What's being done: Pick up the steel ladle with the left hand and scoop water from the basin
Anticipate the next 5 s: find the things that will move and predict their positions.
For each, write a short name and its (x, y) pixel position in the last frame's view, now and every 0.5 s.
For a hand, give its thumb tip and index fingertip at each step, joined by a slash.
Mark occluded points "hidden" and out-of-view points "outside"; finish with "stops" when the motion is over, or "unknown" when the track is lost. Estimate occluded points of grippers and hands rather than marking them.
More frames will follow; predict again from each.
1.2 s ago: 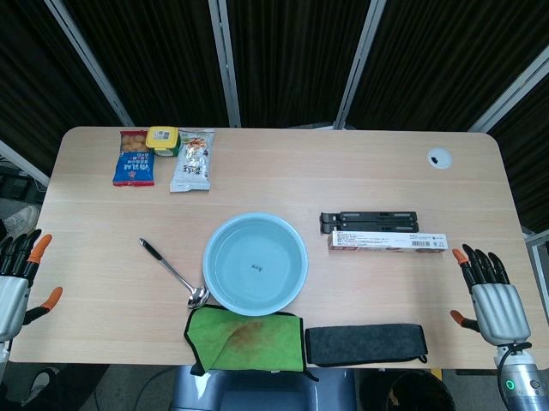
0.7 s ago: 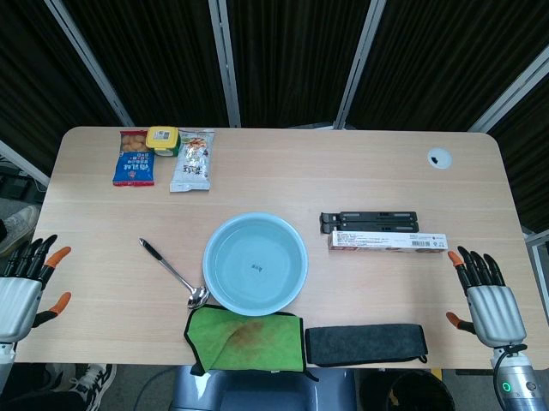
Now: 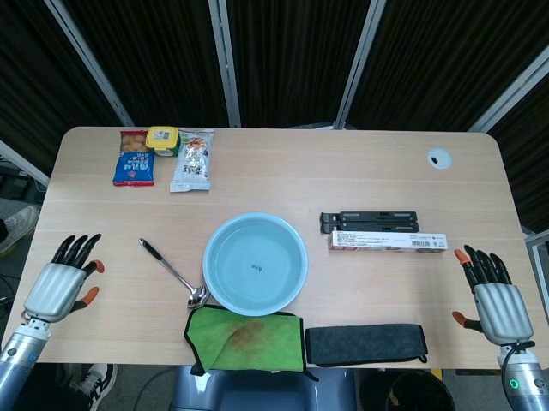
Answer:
steel ladle with black handle: (176, 274) (176, 274) (176, 274) (176, 274) (176, 274) (176, 274) (176, 274) (177, 274) (180, 279) (186, 293) (196, 315)
left robot hand: (97, 289)/(102, 270) (122, 277)/(128, 261) (139, 276)/(145, 257) (149, 275)/(155, 258) (159, 275)/(164, 259) (164, 274)/(169, 262) (167, 275)/(172, 264) (169, 272)/(173, 263) (173, 276)/(177, 269) (179, 291)/(183, 286) (186, 312)/(190, 306)
right robot hand: (454, 313)/(456, 251) (457, 310)/(460, 247) (459, 308)/(463, 246) (461, 309)/(464, 246) (461, 309)/(466, 246) (461, 308)/(465, 245) (463, 305)/(468, 243) (466, 304)/(472, 242) (466, 305)/(472, 241) (466, 307)/(472, 243) (462, 311)/(468, 247)

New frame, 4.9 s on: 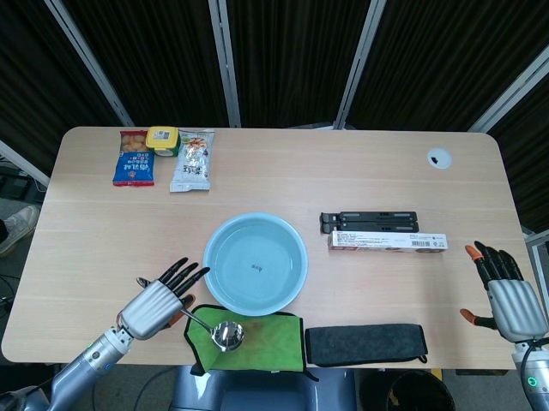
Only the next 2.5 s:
steel ladle with black handle: (192, 316) (214, 313) (214, 281) (217, 264) (217, 252) (215, 243)
left robot hand: (182, 313)/(186, 307) (202, 307)/(206, 301) (203, 277)/(207, 271) (207, 261)/(210, 255) (208, 250)/(212, 244) (207, 240)/(211, 234)

